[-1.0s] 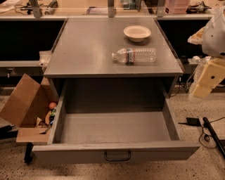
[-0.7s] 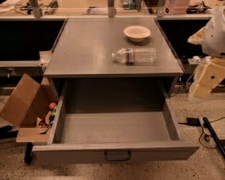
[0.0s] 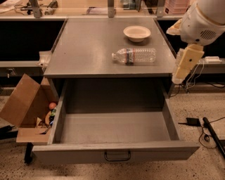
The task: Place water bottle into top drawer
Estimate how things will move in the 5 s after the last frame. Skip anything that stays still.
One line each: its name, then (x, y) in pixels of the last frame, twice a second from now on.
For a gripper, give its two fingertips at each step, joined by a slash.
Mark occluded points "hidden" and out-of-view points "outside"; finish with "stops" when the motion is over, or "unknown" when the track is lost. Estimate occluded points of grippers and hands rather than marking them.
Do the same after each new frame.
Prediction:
clear plastic water bottle: (135, 56) (135, 56) (135, 56) (135, 56) (135, 56) (133, 57) (132, 55) (135, 55) (142, 57) (141, 66) (140, 89)
robot gripper: (176, 82)/(167, 32) (165, 76)/(157, 32) (156, 72)/(150, 33) (149, 70)/(144, 37) (144, 69)/(144, 41) (140, 67)/(141, 51) (141, 65)/(142, 52) (146, 65)/(146, 51) (153, 68)/(153, 53) (151, 78)/(151, 62) (150, 98)/(149, 84)

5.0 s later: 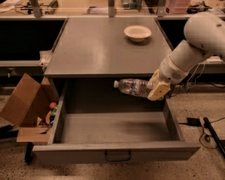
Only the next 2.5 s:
clear plastic water bottle: (140, 89) (141, 106) (142, 112) (141, 116) stops
robot gripper: (150, 98)/(149, 84) (151, 115)/(149, 102) (150, 121)/(149, 109) (148, 124)/(148, 112) (147, 125)/(147, 111) (147, 126)/(146, 111)

